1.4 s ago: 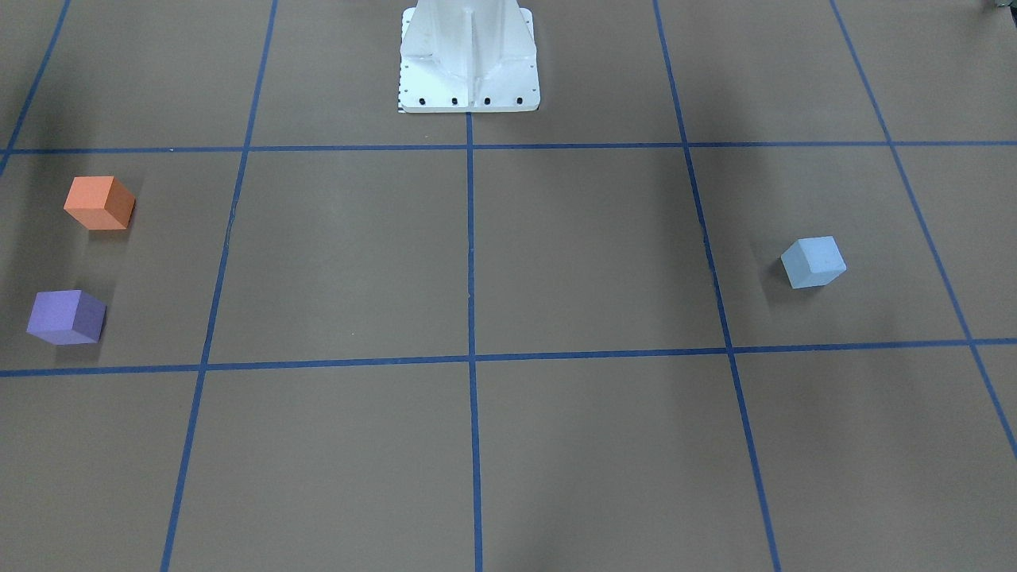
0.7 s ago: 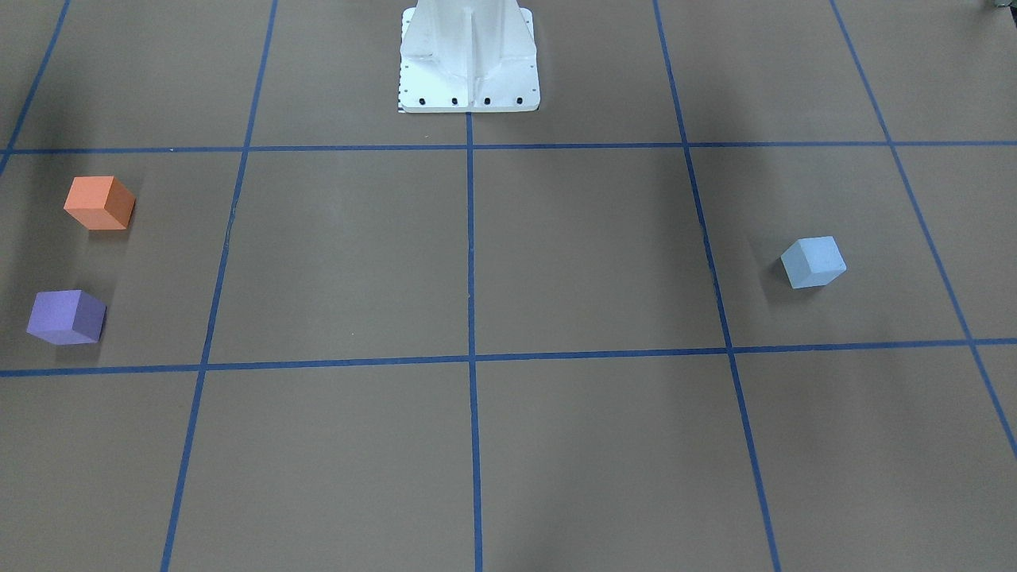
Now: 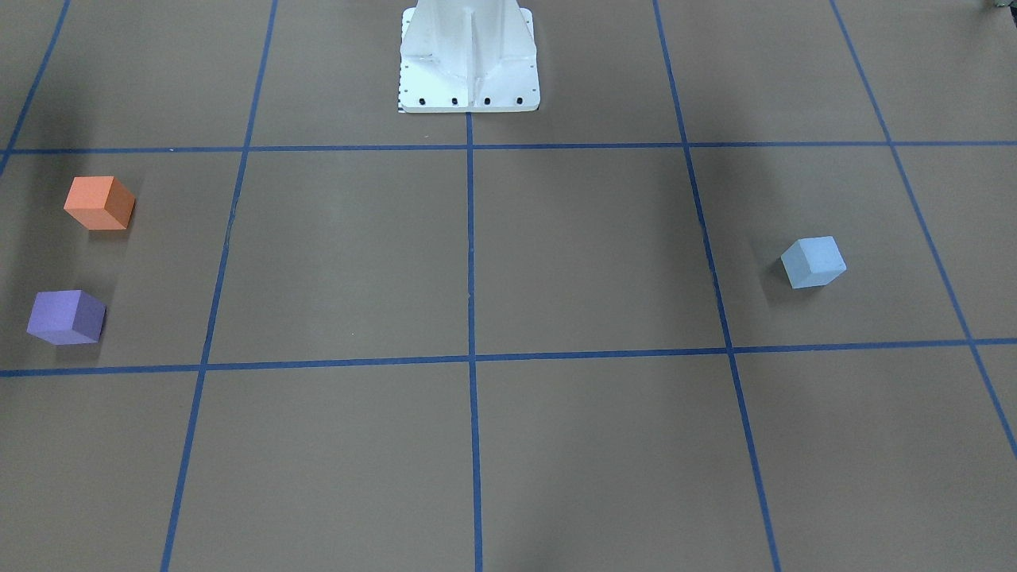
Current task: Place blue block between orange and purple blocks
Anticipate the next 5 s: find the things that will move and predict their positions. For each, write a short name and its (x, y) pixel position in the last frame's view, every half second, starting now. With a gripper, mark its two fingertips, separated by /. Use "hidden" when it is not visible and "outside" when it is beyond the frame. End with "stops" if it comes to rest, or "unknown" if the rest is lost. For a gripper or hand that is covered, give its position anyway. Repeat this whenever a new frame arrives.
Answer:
light blue block: (814, 262) (814, 262) (814, 262) (814, 262) (814, 262) (814, 262) (814, 262) (814, 262) (813, 262) (809, 262) (781, 257)
robot's left gripper: outside (1014, 240)/(954, 224) (912, 258)/(856, 256) (846, 263)/(793, 266) (840, 262)/(787, 262) (835, 258)/(782, 257) (844, 257)/(790, 256) (848, 262)/(794, 261) (845, 263)/(791, 264) (835, 264)/(784, 264) (814, 261)/(780, 260)

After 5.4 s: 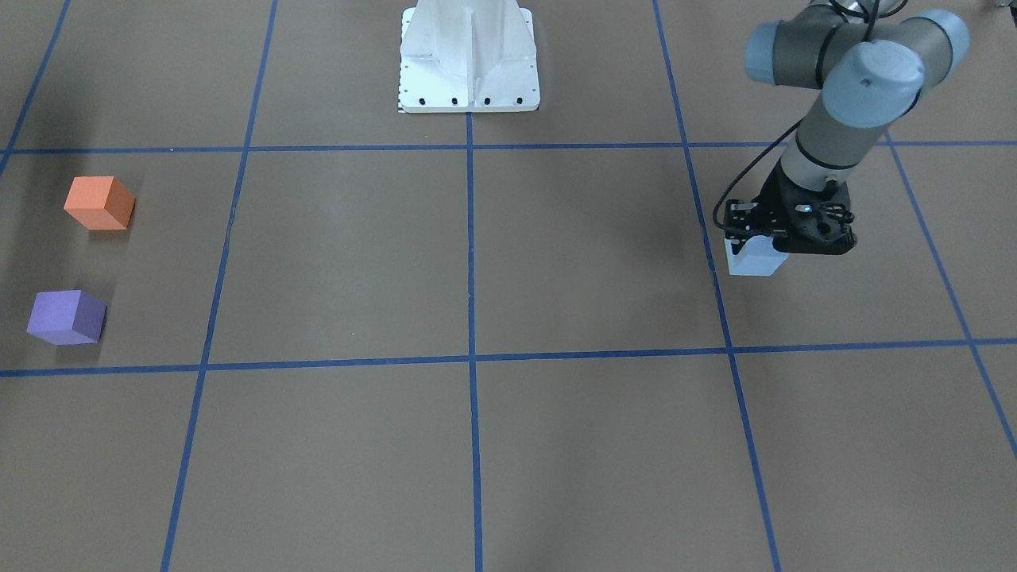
light blue block: (756, 253) (659, 253) (561, 254) (473, 254) stops
robot's left gripper: (760, 253)/(725, 251) (621, 252)/(585, 251) (519, 257)/(486, 256) (491, 257)/(456, 256) (497, 252)/(441, 249) (597, 252)/(529, 244) (847, 280)/(766, 264) (1012, 271)/(930, 261) outside outside outside
robot's right gripper: outside outside outside outside outside outside (191, 233)/(127, 249) (391, 216)/(326, 225) (467, 221)/(405, 226) (494, 234)/(436, 234) (501, 247)/(447, 249)

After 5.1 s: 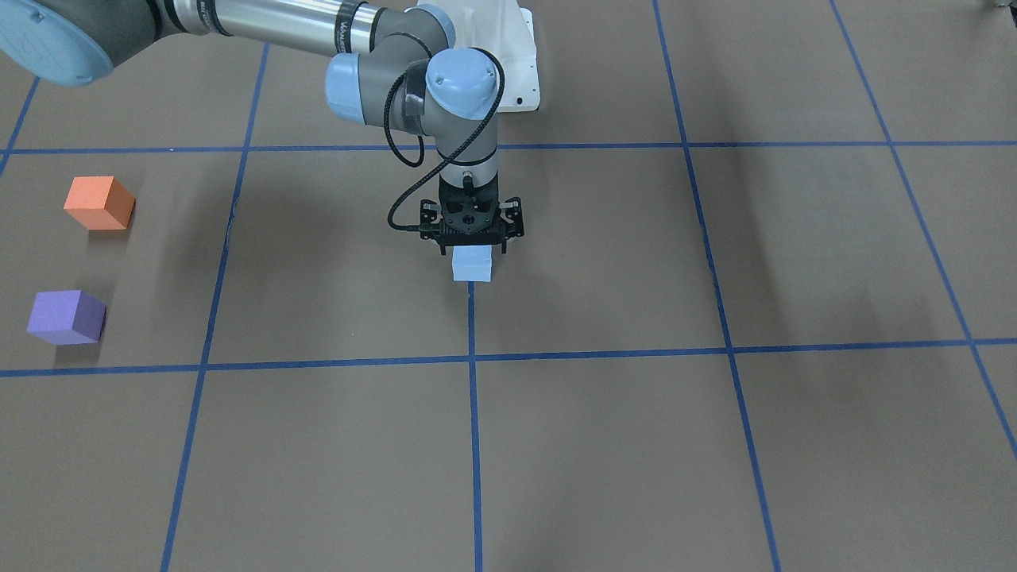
light blue block: (472, 256) (472, 256) (453, 258) (350, 272) (248, 286) (175, 274) (102, 262) (68, 256) (77, 257) (87, 259) (89, 260)
robot's right gripper: (502, 249)/(447, 251) (498, 251)/(445, 253) (489, 258)/(454, 260) (413, 280)/(376, 283) (236, 275)/(195, 282) (115, 244)/(76, 249) (89, 246)/(53, 251) (89, 256)/(54, 259) (103, 257)/(69, 259) (111, 258)/(77, 260) (120, 252)/(61, 258)

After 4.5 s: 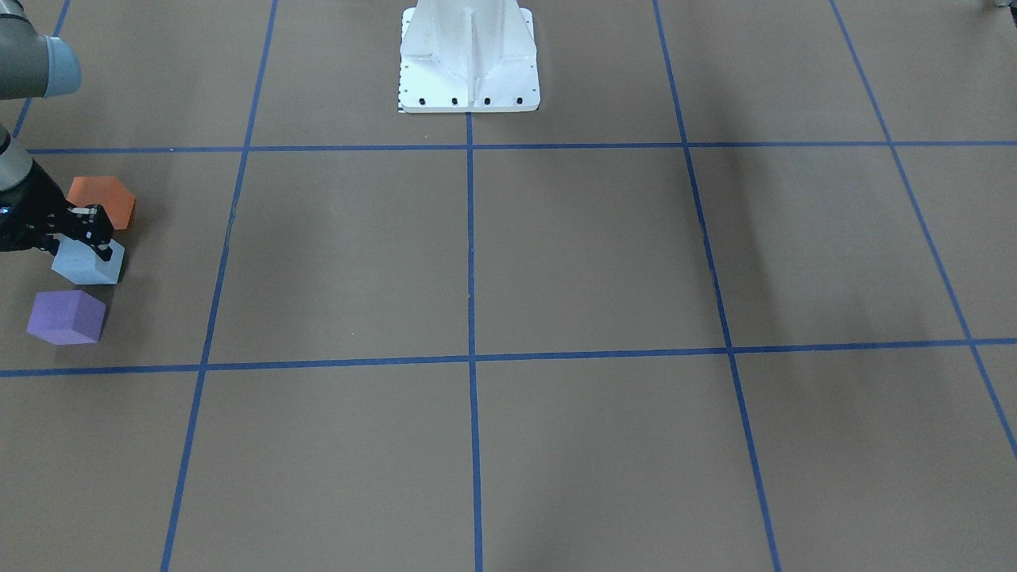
robot's right gripper: (112, 257)/(76, 260) (120, 252)/(61, 258) (57, 251)/outside outside outside outside outside outside stops

